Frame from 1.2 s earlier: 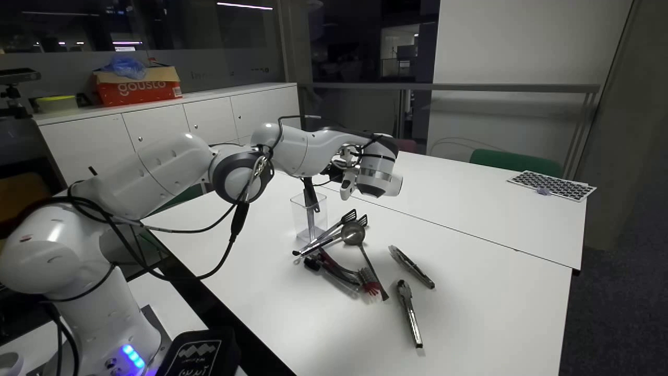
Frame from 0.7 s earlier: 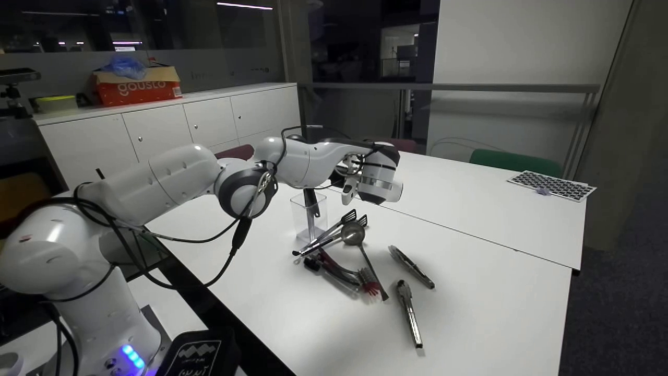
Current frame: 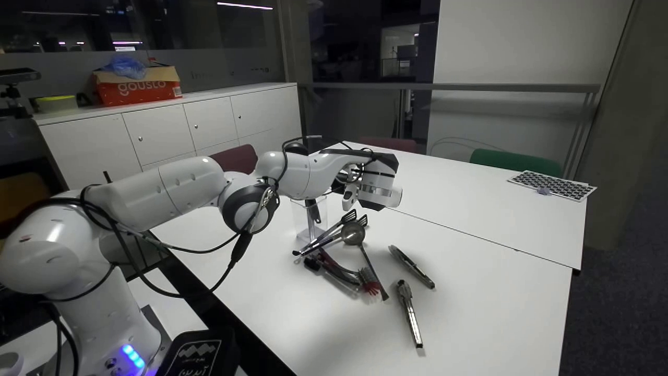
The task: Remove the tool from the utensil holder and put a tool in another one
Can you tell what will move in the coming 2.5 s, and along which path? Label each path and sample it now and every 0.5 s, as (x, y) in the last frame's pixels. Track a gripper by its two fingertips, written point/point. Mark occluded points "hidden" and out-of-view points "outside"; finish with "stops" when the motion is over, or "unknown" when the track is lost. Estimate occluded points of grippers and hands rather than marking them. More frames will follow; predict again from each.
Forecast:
gripper: (300, 176)/(300, 176) (300, 180)/(301, 179) (300, 184)/(302, 184) (299, 186)/(306, 183) (302, 190)/(311, 186) (313, 178)/(322, 173)

